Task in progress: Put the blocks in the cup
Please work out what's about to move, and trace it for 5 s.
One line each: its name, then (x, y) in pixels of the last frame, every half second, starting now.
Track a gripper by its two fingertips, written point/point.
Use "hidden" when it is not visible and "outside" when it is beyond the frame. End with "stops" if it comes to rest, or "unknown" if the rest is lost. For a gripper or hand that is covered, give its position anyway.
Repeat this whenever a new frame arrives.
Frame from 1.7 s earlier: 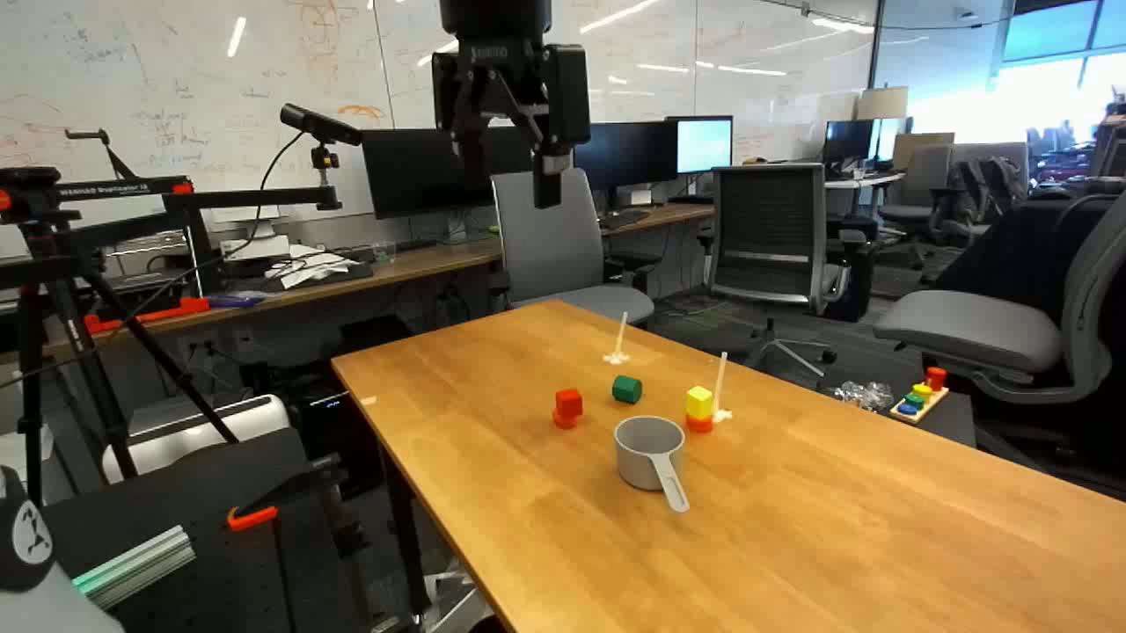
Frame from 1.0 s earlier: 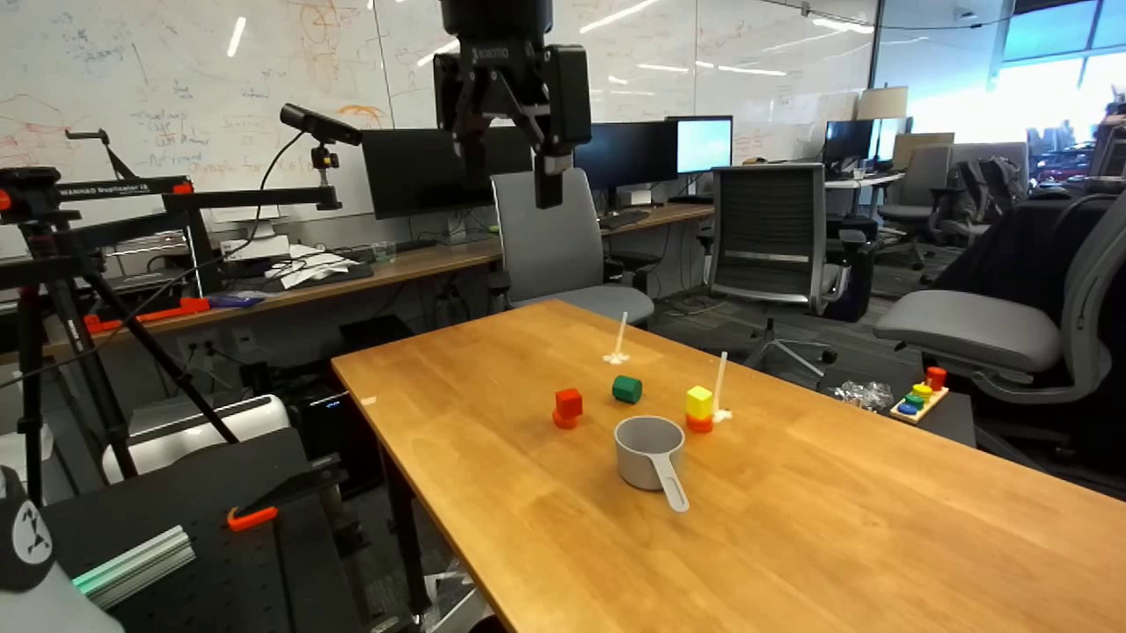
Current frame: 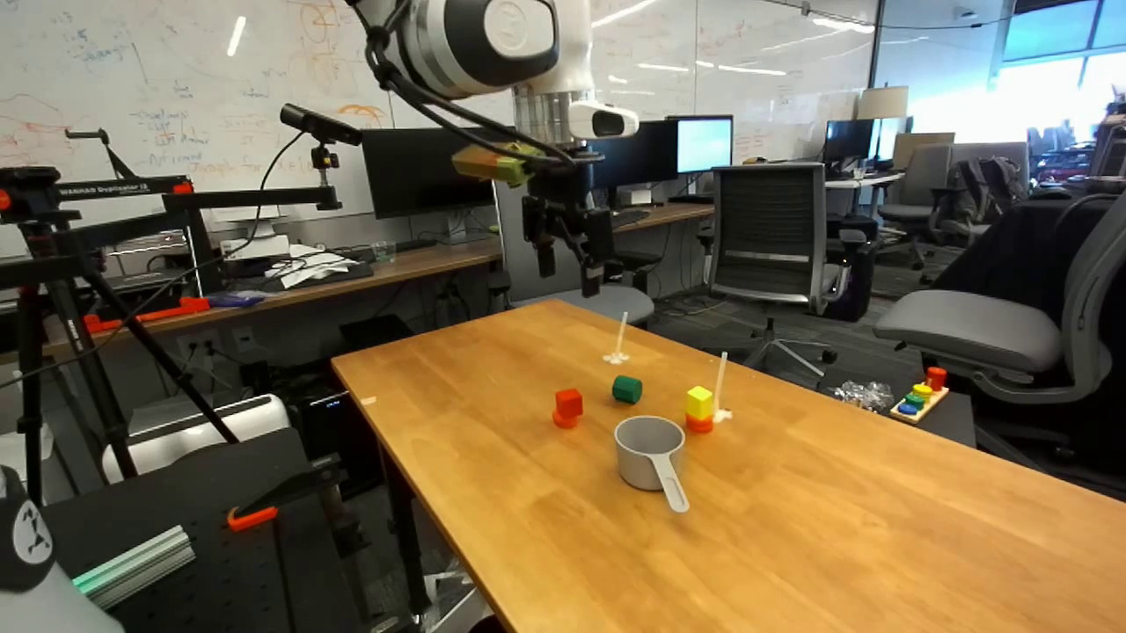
red block: (568, 403) (568, 403) (568, 403) (568, 403) (568, 403) (568, 403) (568, 403) (568, 403) (568, 403) (570, 401) (610, 335)
gripper: (591, 295)/(550, 278) (594, 307)/(555, 289) (570, 350)/(539, 328) (571, 363)/(544, 340) (576, 375)/(551, 352) (581, 390)/(557, 366) (579, 397)/(556, 372) (582, 407)/(559, 382) (576, 408)/(562, 392) (575, 407)/(567, 398) (613, 343)/(604, 335)

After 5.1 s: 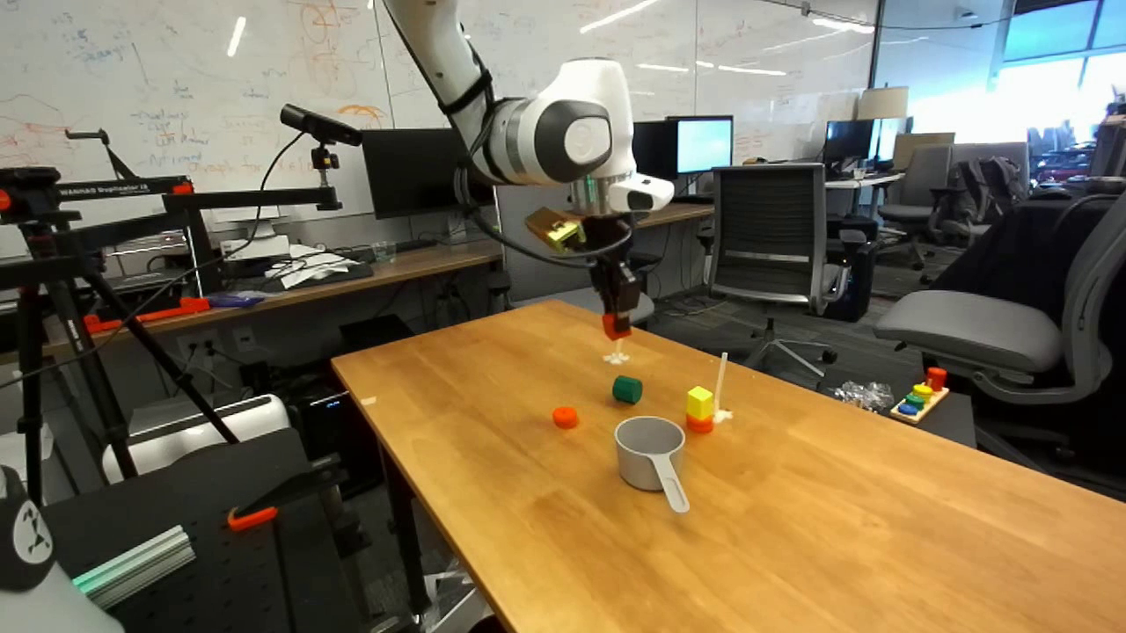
red block: (616, 325) (620, 345) (623, 364) (632, 396) (653, 455) stops
gripper: (621, 331)/(612, 323) (675, 318)/(664, 310) (642, 366)/(632, 357) (632, 387)/(623, 377) (634, 396)/(615, 374) (630, 387)/(607, 361) (606, 351)/(577, 331) (607, 360)/(573, 341) (632, 363)/(588, 347) (645, 382)/(602, 366) (645, 385)/(603, 371)

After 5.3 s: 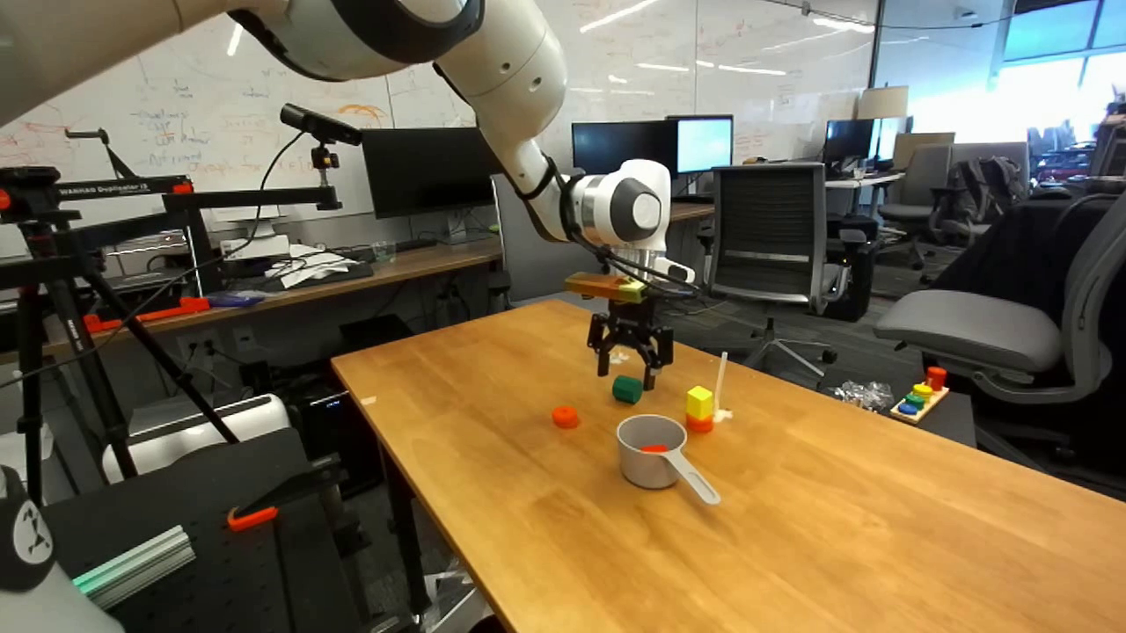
green cylinder block: (626, 389) (627, 388) (640, 377) (664, 350) (641, 366) (628, 384) (627, 398) (636, 410) (646, 434) stops
gripper: (648, 390)/(605, 377) (643, 401)/(618, 394) (647, 392)/(627, 387) (688, 356)/(667, 352) (665, 373)/(643, 367) (631, 413)/(611, 403) (638, 417)/(618, 407) (651, 413)/(620, 398) (667, 408)/(625, 387) (702, 362)/(659, 345) (721, 370)/(679, 353)

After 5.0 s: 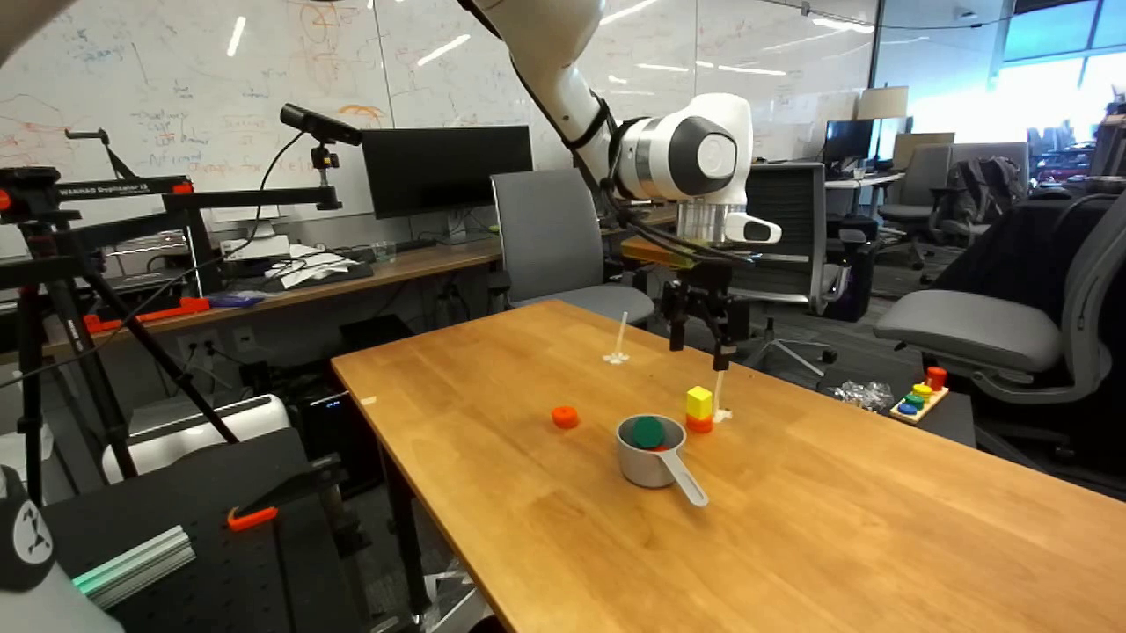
yellow block: (698, 403) (698, 403) (698, 403) (697, 402) (695, 397) (686, 377) (669, 354) (648, 372) (630, 393) (624, 408) (636, 409)
gripper: (721, 370)/(679, 353) (725, 390)/(685, 371) (721, 404)/(682, 384) (713, 409)/(687, 396) (709, 409)/(695, 402) (704, 375)/(690, 368) (682, 361)/(669, 355) (659, 386)/(646, 378) (642, 404)/(630, 395) (634, 424)/(622, 414) (649, 418)/(637, 408)

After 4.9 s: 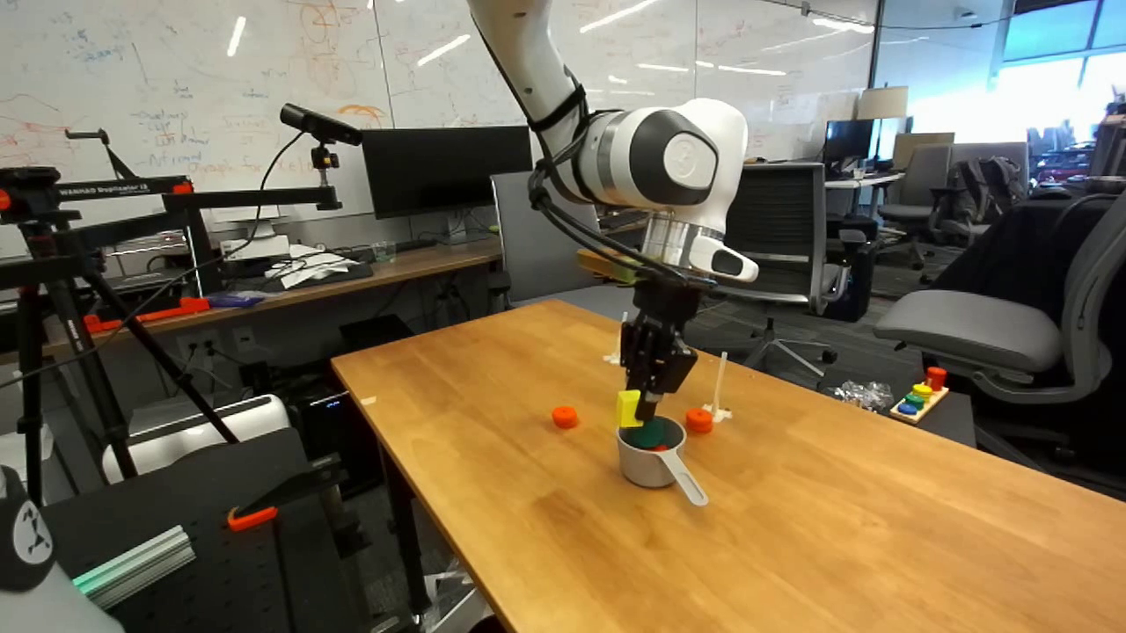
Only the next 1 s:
yellow block: (632, 408) (648, 411) (651, 432)
gripper: (644, 420)/(632, 411) (662, 417)/(644, 402) (674, 421)/(641, 394)

